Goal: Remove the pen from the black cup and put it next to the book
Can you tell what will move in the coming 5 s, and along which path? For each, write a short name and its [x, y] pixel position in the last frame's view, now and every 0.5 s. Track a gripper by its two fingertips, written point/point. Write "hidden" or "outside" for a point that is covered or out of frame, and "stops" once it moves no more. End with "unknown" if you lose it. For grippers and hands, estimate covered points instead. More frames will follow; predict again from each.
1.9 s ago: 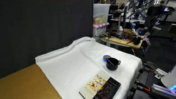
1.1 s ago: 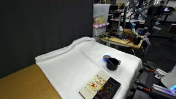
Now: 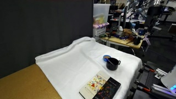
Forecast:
gripper: [149, 32]/[145, 32] [149, 32]/[145, 32] [148, 31]/[144, 32] [145, 33]/[141, 35] [142, 35]/[139, 39] [137, 35]/[134, 40] [137, 35]/[134, 40] [137, 35]/[134, 40] [136, 36]/[133, 41] [130, 39]/[127, 45] [123, 39]/[120, 45]

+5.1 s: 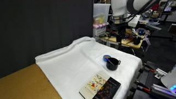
gripper: [123, 39]/[120, 45] [123, 39]/[120, 45] [121, 39]/[119, 46] [114, 39]/[110, 46] [112, 39]/[108, 45] [112, 39]/[108, 45] [110, 38]/[107, 45] [105, 39]/[102, 45] [106, 40]/[102, 46] [108, 42]/[104, 48] [111, 45]/[107, 51]

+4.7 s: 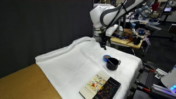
gripper: [109, 44]/[105, 49] [112, 46]/[108, 52] [111, 46]/[108, 52] [111, 47]/[107, 53] [104, 47]/[99, 52] [102, 50]/[97, 54] [102, 49]/[96, 54] [102, 49]/[97, 54] [105, 51]/[100, 55] [108, 53]/[103, 58] [108, 54]/[103, 59]

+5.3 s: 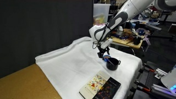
gripper: [109, 55]/[104, 60] [109, 56]/[104, 61] [109, 56]/[104, 61] [109, 56]/[104, 61] [109, 56]/[104, 61] [109, 56]/[104, 61] [109, 56]/[104, 61] [109, 56]/[104, 61] [109, 57]/[104, 61] [108, 58]/[106, 61] [108, 59]/[107, 60]

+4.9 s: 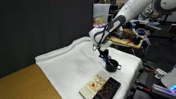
pen with blue cap: [110, 63] [110, 63] [109, 62] [108, 61] [107, 60] [105, 57] [102, 55] [101, 55] [100, 55] [100, 57] [102, 60]
gripper: [108, 59]/[107, 60] [108, 59]/[107, 60] [107, 58]/[106, 59] [105, 56]/[104, 57] [104, 54]/[103, 55] [101, 50]/[100, 51] [100, 48]/[99, 49] [98, 48]/[97, 49] [96, 49]/[95, 50] [96, 50]/[95, 51] [98, 56]/[97, 57]

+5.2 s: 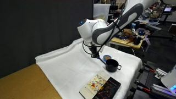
pen with blue cap: [102, 61] [103, 61] [103, 60] [104, 58] [103, 58] [102, 59] [101, 60] [101, 61] [101, 63] stops
gripper: [98, 56]/[98, 58] [99, 57]/[98, 59] [99, 54]/[98, 56] [99, 53]/[99, 55] [99, 53]/[98, 55] [98, 53]/[97, 54] [97, 55]/[96, 56] [96, 56]/[95, 58] [96, 58]/[95, 59] stops

